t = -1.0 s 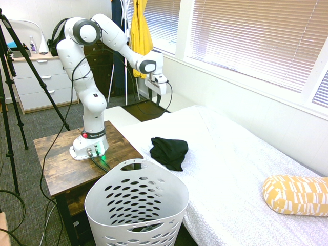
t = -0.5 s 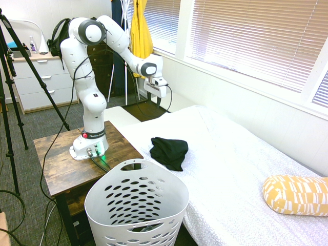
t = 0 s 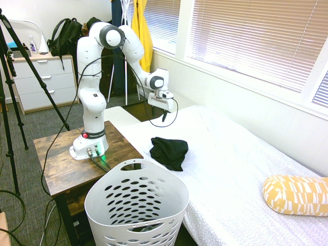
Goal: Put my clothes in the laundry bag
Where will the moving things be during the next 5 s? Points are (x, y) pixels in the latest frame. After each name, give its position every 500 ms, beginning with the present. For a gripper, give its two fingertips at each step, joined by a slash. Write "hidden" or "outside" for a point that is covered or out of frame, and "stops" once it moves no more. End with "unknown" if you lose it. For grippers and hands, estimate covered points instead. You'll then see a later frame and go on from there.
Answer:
gripper: (164, 121)/(156, 118) (174, 133)/(164, 130) (174, 142)/(165, 138) (176, 149)/(166, 146) (178, 152)/(169, 149) (174, 154)/(165, 150) (172, 156)/(164, 152) (172, 157)/(164, 153) (170, 156)/(166, 153) (167, 154)/(167, 154) (163, 146)/(163, 146)

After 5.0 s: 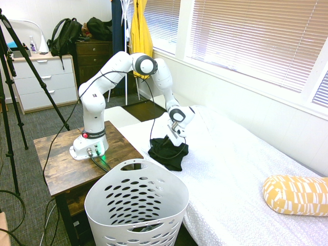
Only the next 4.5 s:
black garment: (169, 152) (170, 147) (178, 122) (175, 121) (160, 155) (130, 180) (134, 200) (140, 221) stops
gripper: (163, 146)/(163, 146) (169, 127)/(168, 127) (176, 101)/(176, 101) (173, 93)/(173, 93) (155, 115)/(155, 115) (129, 138)/(128, 138) (123, 160)/(123, 160) (131, 167)/(130, 165) (157, 162)/(152, 155) (184, 128)/(175, 122)

